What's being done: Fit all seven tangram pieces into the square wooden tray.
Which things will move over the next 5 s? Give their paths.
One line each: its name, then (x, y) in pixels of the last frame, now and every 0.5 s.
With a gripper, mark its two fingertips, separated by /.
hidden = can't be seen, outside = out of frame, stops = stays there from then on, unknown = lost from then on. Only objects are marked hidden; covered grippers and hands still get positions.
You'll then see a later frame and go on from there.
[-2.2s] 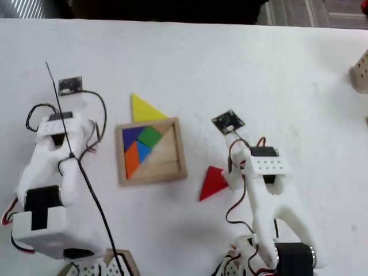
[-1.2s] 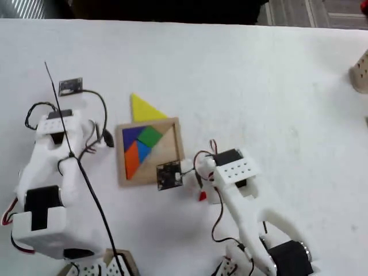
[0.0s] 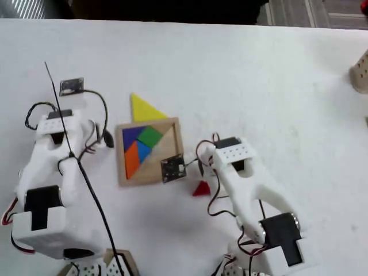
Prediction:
red triangle piece: (215, 183) (220, 181) (224, 179) (228, 178) (228, 178) (229, 180) (230, 180) (232, 180) (233, 179) (233, 176) (233, 176)
right gripper: (214, 194)/(203, 177) (216, 186)/(207, 169) (218, 179)/(210, 161) (220, 174)/(214, 157) (223, 181)/(217, 164) (226, 187)/(220, 169) (229, 189)/(222, 170) (232, 189)/(227, 171) (236, 189)/(231, 171) (236, 181)/(232, 163) (233, 182)/(229, 164)

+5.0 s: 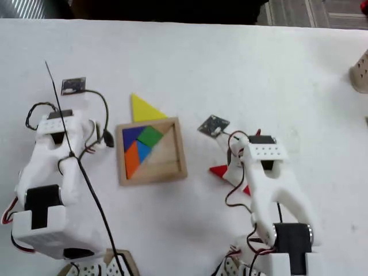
red triangle piece: (233, 176) (233, 174) (232, 175) (233, 177) (233, 178) (231, 177) (225, 164) (187, 139) (167, 140) (160, 152) (159, 157)
left gripper: (98, 147)/(112, 146) (98, 147)/(112, 146) (98, 147)/(112, 146) (98, 147)/(112, 146) (98, 147)/(112, 146) (98, 147)/(112, 146) (95, 147)/(110, 146) (84, 147)/(97, 144) stops
right gripper: (233, 182)/(229, 164) (232, 178)/(228, 158) (228, 182)/(221, 163) (229, 181)/(226, 164) (228, 181)/(228, 165) (226, 181)/(225, 165) (217, 171)/(214, 156) (179, 151)/(175, 142) (157, 142)/(155, 132) (151, 161)/(146, 147) (147, 170)/(143, 155)

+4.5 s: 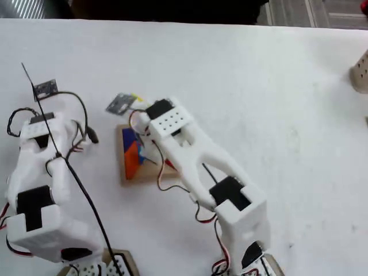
red triangle piece: (160, 152) (159, 157) (159, 161) stops
left gripper: (83, 146)/(96, 142) (83, 146)/(96, 142) (83, 146)/(96, 142) (83, 146)/(96, 142) (82, 144)/(94, 141) (103, 141)/(115, 140) (130, 139)/(142, 138) (150, 136)/(162, 138) (147, 134)/(158, 139) (147, 142)/(158, 148) (150, 145)/(162, 150)
right gripper: (151, 161)/(146, 147) (147, 170)/(143, 155) (144, 163)/(136, 148) (175, 165)/(166, 151) (206, 162)/(207, 155) (217, 160)/(221, 158) (224, 159)/(227, 160) (229, 158)/(233, 161) (230, 158)/(235, 161) (245, 163)/(249, 160) (253, 172)/(257, 165)

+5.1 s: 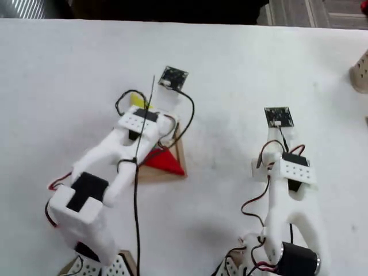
red triangle piece: (161, 160) (162, 161) (163, 162) (162, 163) (161, 163) (161, 163) (160, 164) (159, 164) (159, 165) (157, 166) (149, 170)
left gripper: (151, 145)/(163, 150) (160, 146)/(171, 154) (164, 151)/(175, 160) (162, 169)/(172, 180) (160, 174)/(170, 185) (163, 169)/(174, 178) (168, 163)/(181, 168) (160, 164)/(172, 169) (152, 164)/(164, 171) (167, 171)/(179, 178) (149, 174)/(160, 184)

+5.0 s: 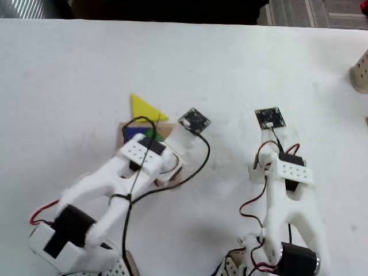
left gripper: (149, 174)/(160, 184) (125, 154)/(139, 156) (118, 138)/(132, 139) (109, 130)/(123, 129) (98, 125)/(113, 123) (85, 122)/(100, 120) (62, 128)/(75, 122) (58, 126)/(70, 120) (58, 123)/(71, 116) (59, 120)/(71, 113) (60, 120)/(72, 114)
right gripper: (252, 178)/(255, 169) (252, 178)/(255, 169) (251, 178)/(254, 170) (250, 179)/(253, 170) (249, 180)/(252, 171) (238, 178)/(242, 171) (192, 165)/(198, 169) (167, 153)/(173, 155) (147, 141)/(153, 138) (133, 130)/(138, 123) (140, 120)/(146, 114)

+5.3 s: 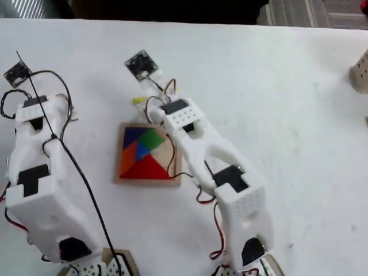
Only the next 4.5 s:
yellow triangle piece: (158, 102) (159, 103) (159, 104) (159, 104) (159, 105) (161, 106) (164, 108) (167, 110) (166, 112) (168, 114)
right gripper: (144, 114)/(150, 109) (149, 119)/(154, 112) (148, 117)/(152, 111) (148, 117)/(153, 111) (150, 117)/(154, 111) (153, 119)/(156, 112) (161, 124)/(160, 114) (168, 128)/(164, 117) (169, 135)/(160, 113) (166, 130)/(159, 111)

